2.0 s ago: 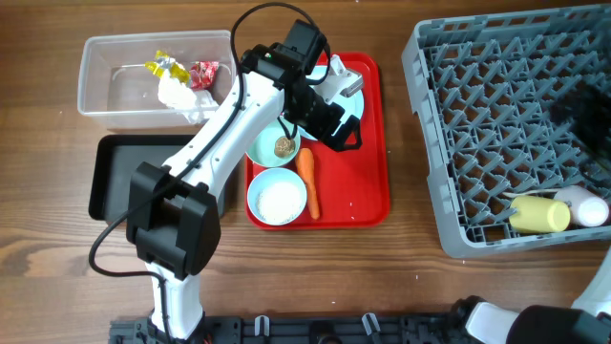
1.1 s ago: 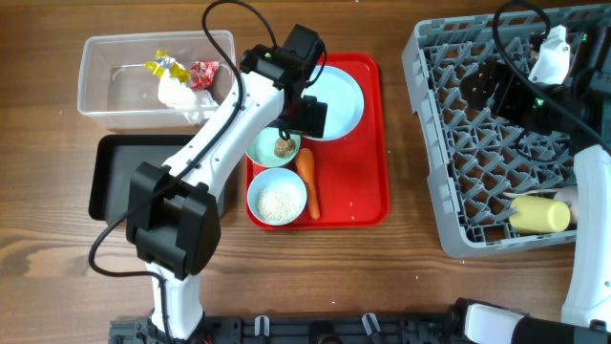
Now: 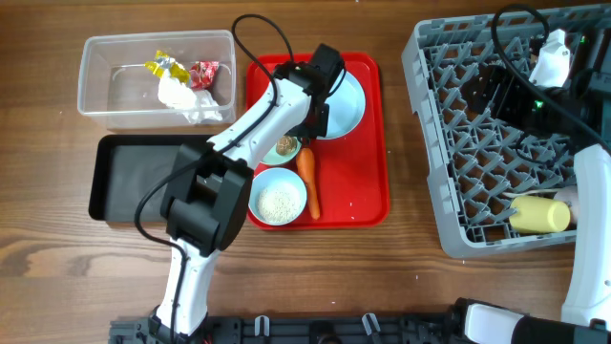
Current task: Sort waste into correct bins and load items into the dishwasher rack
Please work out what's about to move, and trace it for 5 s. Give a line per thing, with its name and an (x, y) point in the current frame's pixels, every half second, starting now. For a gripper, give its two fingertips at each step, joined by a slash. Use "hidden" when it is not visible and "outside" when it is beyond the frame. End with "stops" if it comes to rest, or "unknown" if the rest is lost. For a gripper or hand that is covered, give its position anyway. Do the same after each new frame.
green bowl: (275, 141) (235, 152) (195, 163) (167, 163) (197, 126) (299, 133) (353, 157) (356, 160) (347, 140) (407, 90) (486, 33)
brown food lump: (286, 144) (240, 155) (193, 167) (162, 192) (163, 205) (169, 204) hidden (169, 204) stops
light blue plate: (325, 102) (327, 102) (329, 101) (329, 101) (329, 101) (329, 101) (329, 101) (329, 101) (326, 91) stops
robot's left gripper: (298, 130)/(306, 132) (295, 141)/(295, 141) (197, 149)/(197, 149) (167, 163)/(167, 163) (196, 137)/(196, 137) (326, 127)/(326, 127) (350, 162)/(366, 172) (246, 105)/(292, 106) stops
robot's right gripper: (463, 89)/(507, 107) (463, 89)/(507, 106) (465, 91)/(511, 108) (467, 95)/(514, 112) (467, 98)/(513, 115) (466, 101)/(512, 119) (465, 102)/(511, 118) (360, 126)/(393, 129) (370, 141)/(370, 141) (494, 22)/(495, 22) (498, 23)/(498, 23)

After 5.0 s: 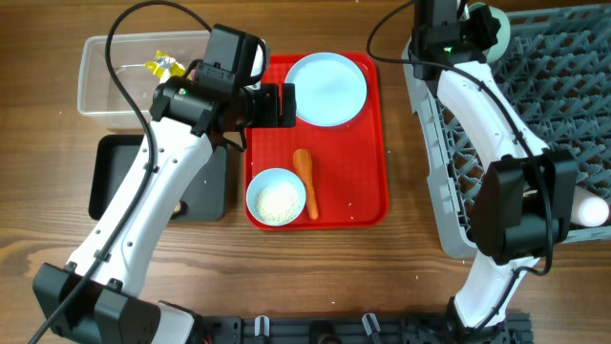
green bowl: (486, 33) (478, 40) (470, 52) (447, 71) stops
light blue bowl: (277, 197) (277, 197) (277, 197) (277, 197) (277, 197) (277, 197) hidden hidden (197, 160) (188, 154) (190, 148)
white rice: (278, 203) (278, 203) (278, 203) (278, 203) (278, 203) (278, 203) hidden hidden hidden (180, 175) (183, 183)
robot's left gripper: (244, 106)/(294, 106) (244, 106)/(294, 106) (244, 106)/(294, 106) (244, 106)/(294, 106) (243, 111)/(292, 112) (290, 190)/(317, 200) (297, 208)/(305, 210) (290, 199)/(290, 200) (208, 143)/(208, 143) (186, 146)/(186, 146) (172, 132)/(172, 132)
robot's right gripper: (498, 23)/(498, 23) (487, 32)/(488, 32) (467, 47)/(483, 34) (426, 59)/(459, 30) (341, 81)/(389, 62) (432, 61)/(474, 63) (436, 69)/(476, 72) (435, 71)/(475, 75) stops

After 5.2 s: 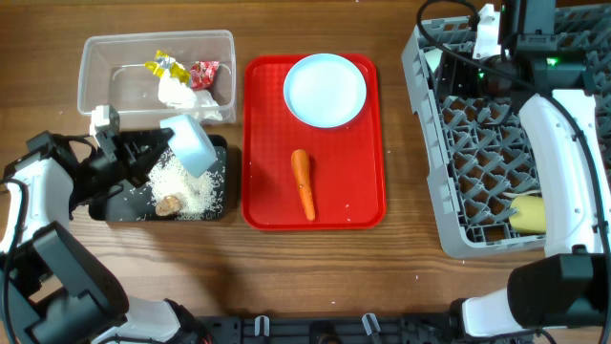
light blue bowl: (189, 144) (221, 151) (252, 159) (257, 168) (263, 178) (267, 185) (264, 186) hidden hidden (514, 102) (514, 105)
orange carrot: (303, 183) (303, 183) (303, 183) (303, 183) (303, 183) (303, 183) (303, 183) (342, 187) (344, 186) (335, 183) (334, 183)
robot's left gripper: (172, 132)/(172, 132) (157, 135)/(157, 135) (245, 148)/(245, 148) (270, 181)/(300, 184) (151, 143)/(195, 119) (151, 146)/(195, 121) (120, 156)/(161, 124) (120, 156)/(160, 125) (120, 157)/(161, 125) (119, 155)/(160, 124) (118, 152)/(159, 120)
robot's right gripper: (435, 76)/(475, 80) (435, 77)/(474, 80) (435, 78)/(475, 81) (423, 79)/(466, 82) (288, 147)/(316, 135) (276, 174)/(291, 165) (284, 170)/(285, 169) (333, 91)/(333, 91) (517, 66)/(517, 66) (511, 100)/(511, 100) (509, 109)/(509, 109)

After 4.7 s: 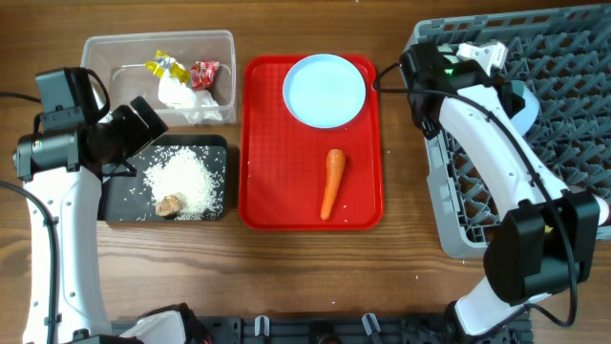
light blue bowl: (514, 109) (514, 104) (504, 114) hidden (457, 127) stops
orange carrot: (332, 183) (335, 183) (336, 183) (336, 183) (336, 183) (336, 183) (336, 183) (320, 179) (290, 171) (241, 174) (168, 193)
robot's left gripper: (119, 154)/(159, 122) (118, 151)/(158, 119) (117, 150)/(158, 118) (117, 149)/(158, 118) (125, 148)/(164, 117) (228, 147)/(276, 144) (300, 161)/(338, 170) (314, 164)/(346, 178) (318, 179)/(327, 185) (211, 165)/(223, 165) (156, 201)/(180, 186)
robot's right gripper: (522, 103)/(522, 103) (513, 90)/(513, 90) (501, 104)/(501, 104) (460, 112)/(474, 97) (412, 99)/(461, 76) (355, 91)/(399, 82) (372, 91)/(413, 90) (460, 87)/(501, 104) stops

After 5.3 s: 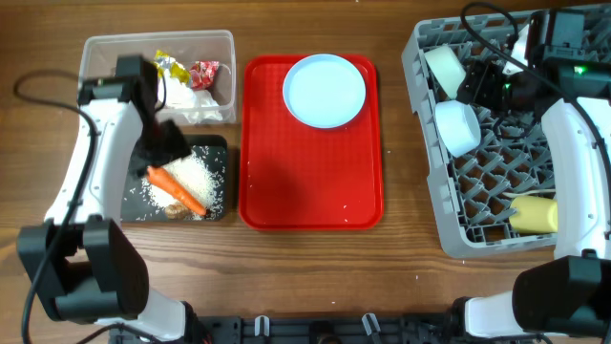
light blue plate: (325, 91) (325, 91) (325, 91) (322, 99) (419, 36) (530, 29) (499, 86) (507, 78) stops
robot's left gripper: (153, 178)/(182, 166) (263, 113)/(303, 116) (262, 123)/(298, 126) (260, 124)/(299, 127) stops
robot's right gripper: (460, 91)/(501, 107) (413, 70)/(448, 81) (344, 103)/(366, 111) (360, 109)/(360, 109) (465, 17)/(465, 17) (590, 23)/(590, 22) (523, 60)/(548, 38) outside (461, 15)/(428, 77) (482, 24)/(439, 89) (468, 176)/(436, 217)

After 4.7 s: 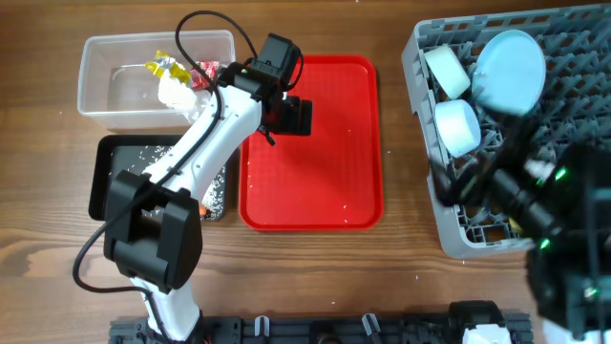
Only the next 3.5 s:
robot's left gripper: (259, 122)/(304, 126) (259, 122)/(304, 126) (259, 122)/(304, 126) (259, 122)/(304, 126) (249, 110)/(294, 113) (172, 122)/(222, 132) (157, 180)/(206, 178) (154, 184)/(203, 181)
robot's right gripper: (468, 103)/(431, 157) (480, 158)/(464, 177) (427, 177)/(475, 164) (408, 187)/(457, 172) stops

